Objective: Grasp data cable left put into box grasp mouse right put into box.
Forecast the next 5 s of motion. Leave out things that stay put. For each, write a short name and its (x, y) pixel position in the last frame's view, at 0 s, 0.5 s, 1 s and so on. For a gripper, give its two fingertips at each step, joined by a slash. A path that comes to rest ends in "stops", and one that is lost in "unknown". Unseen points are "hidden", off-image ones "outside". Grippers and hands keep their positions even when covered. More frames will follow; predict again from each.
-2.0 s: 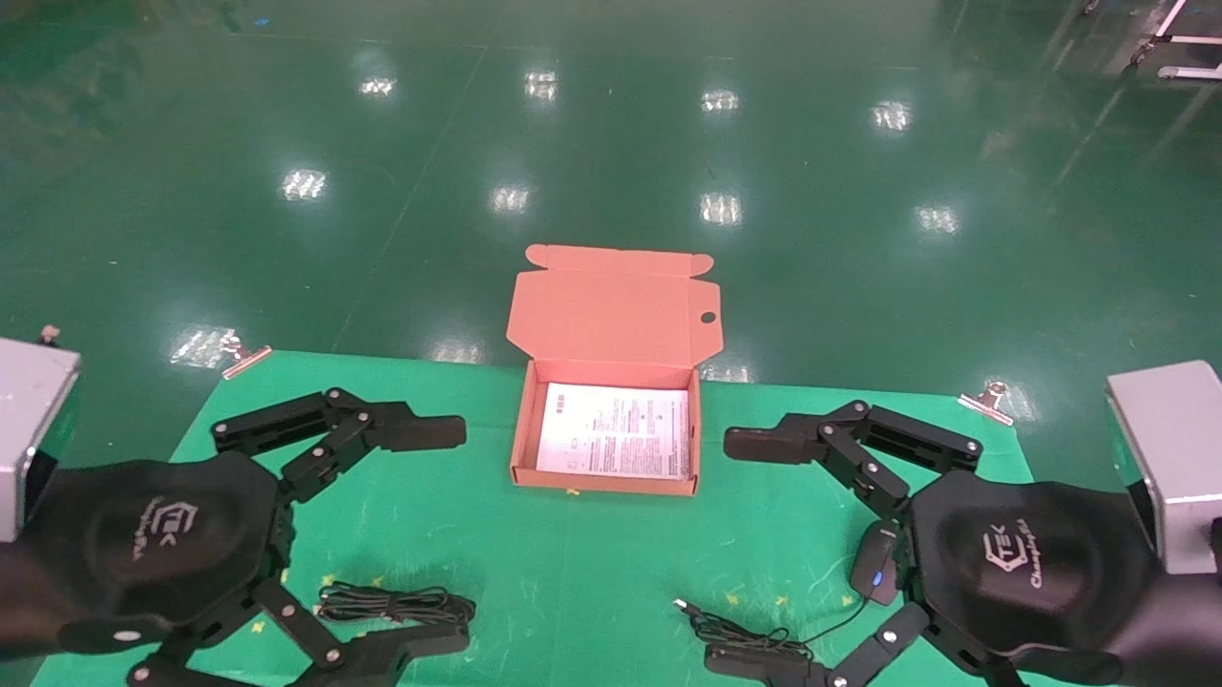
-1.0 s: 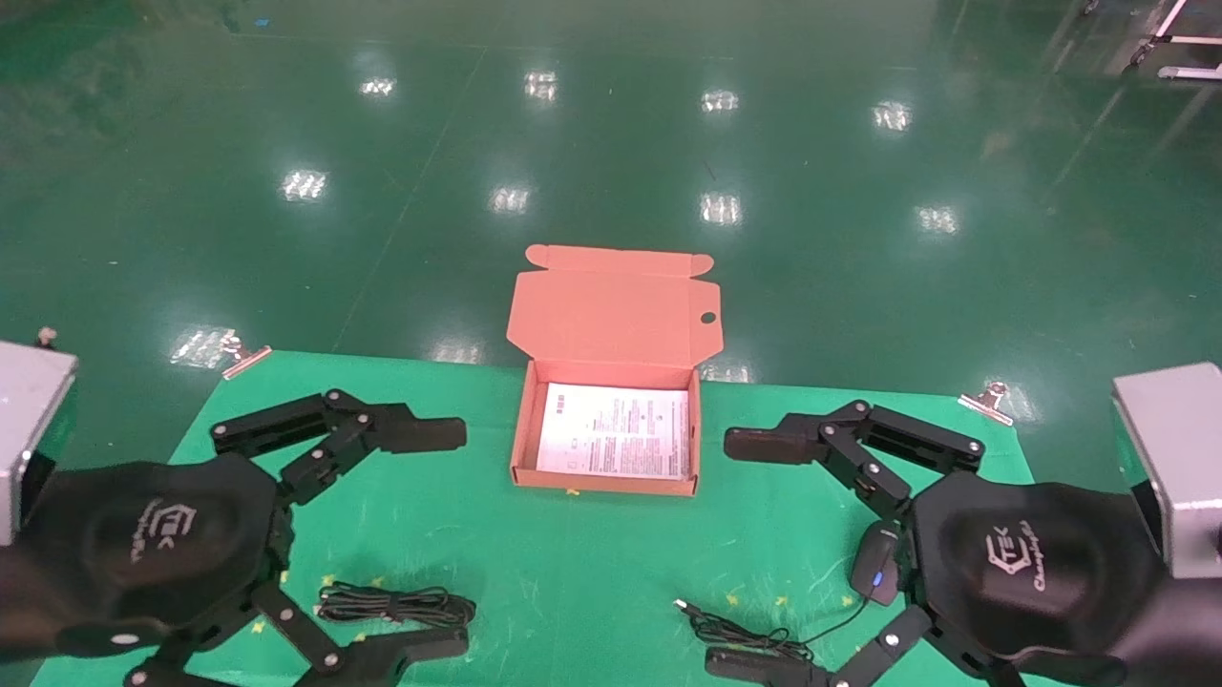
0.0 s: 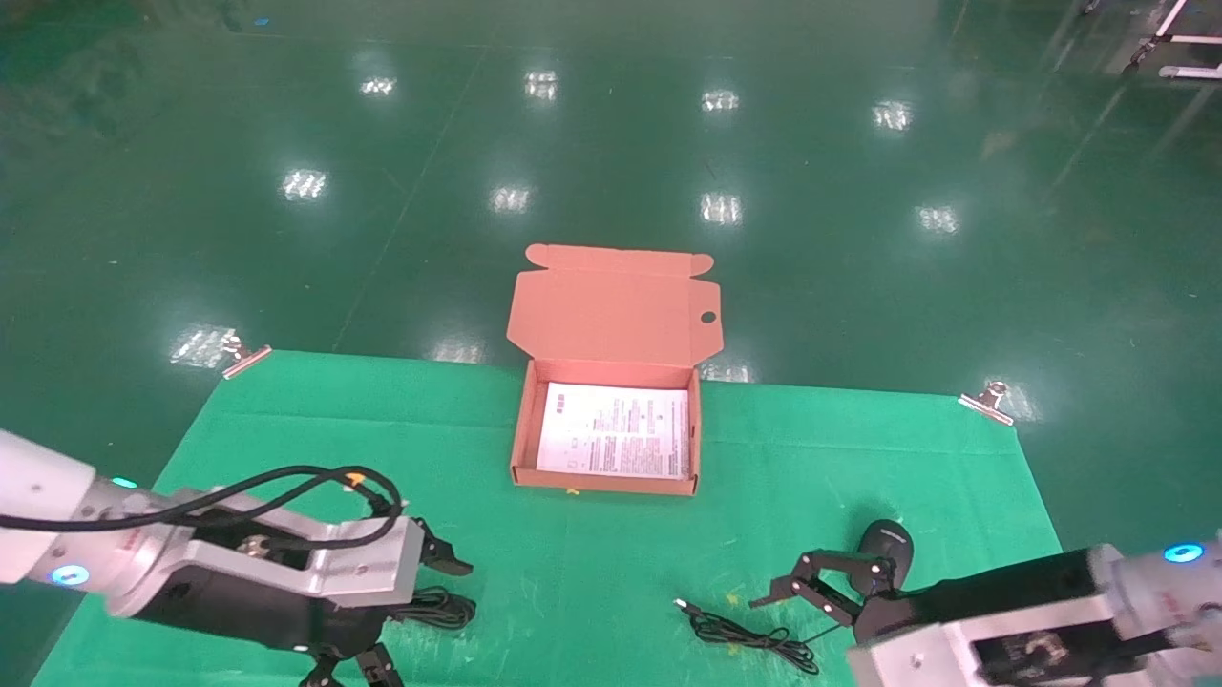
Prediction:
black coiled data cable: (395, 605) (395, 605) (395, 605) (395, 605) (395, 605) (395, 604) (395, 602) (395, 601) (391, 466) (410, 290) (422, 214)
black wired mouse: (880, 561) (880, 561) (880, 561) (880, 561) (880, 561) (880, 561) (880, 561) (880, 561) (844, 476) (657, 281) (640, 288)
robot's left gripper: outside/(457, 596) (391, 680)/(417, 592) (398, 670)/(415, 588) (402, 664)/(408, 588) (389, 650)/(395, 577) (391, 644)/(397, 583) (396, 631)/(399, 599) (396, 608)/(398, 595) (379, 466)/(381, 455) (394, 313)/(394, 302) (406, 239)/(405, 227)
robot's right gripper: outside/(767, 627) outside/(793, 631) outside/(780, 626) outside/(772, 620) (794, 680)/(770, 602) (790, 673)/(769, 606) (782, 659)/(770, 622) (780, 630)/(777, 619) (796, 436)/(796, 430) (719, 235)/(720, 229) (637, 160)/(638, 153)

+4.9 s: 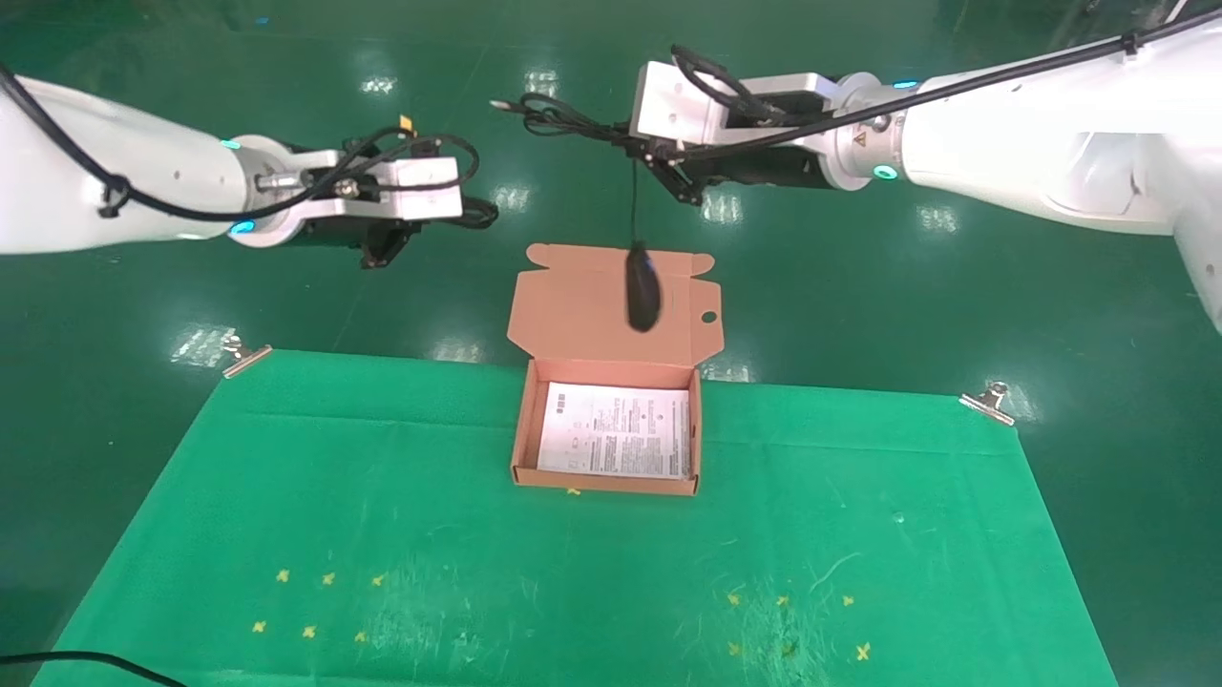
black coiled data cable: (422, 216) (420, 208) (382, 249) (330, 278) (319, 282) (319, 282) (352, 293) (444, 321) (542, 358) (593, 395) (600, 415)
black wired mouse: (644, 290) (626, 277) (583, 311) (597, 386) (550, 418) (567, 441) (575, 445) stops
robot's left gripper: (405, 250)/(404, 238) (408, 219)/(407, 207) (376, 255)/(375, 244) (301, 292)/(300, 280) (294, 295)/(293, 283) (294, 295)/(293, 283) (327, 304)/(326, 292) (438, 329)/(438, 319) (527, 357)/(527, 347) (582, 396)/(584, 387) (593, 417)/(595, 407)
robot's right gripper: (649, 166)/(650, 159) (606, 153)/(606, 146) (593, 215)/(593, 208) (575, 293)/(575, 287) (571, 362)/(572, 356) (616, 407)/(618, 402) (631, 416)/(634, 406) (709, 376)/(717, 347) (794, 334)/(815, 277) (849, 328)/(883, 253) (872, 325)/(911, 246)

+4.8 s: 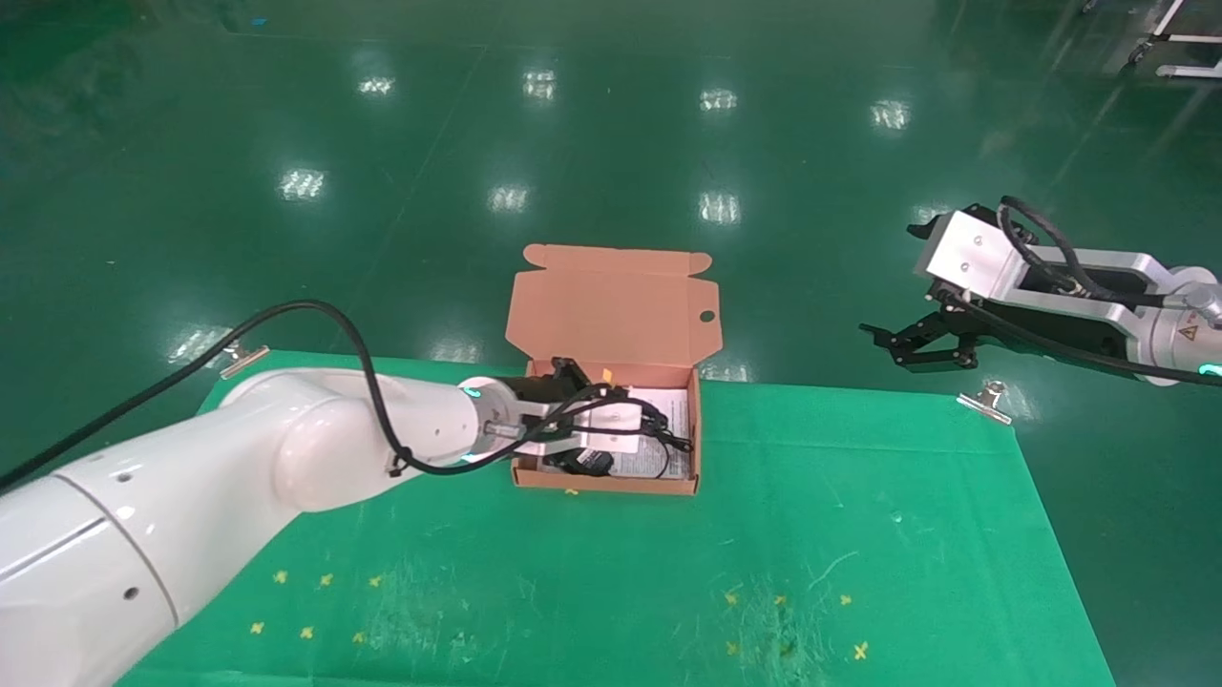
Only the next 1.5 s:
robot's left gripper: (593, 414)/(595, 404) (590, 420)/(592, 407) (566, 388)/(568, 356) (551, 409)/(543, 351)
robot's right gripper: (868, 326)/(906, 248) (872, 324)/(911, 245) (877, 266)/(920, 180) (845, 289)/(886, 203)

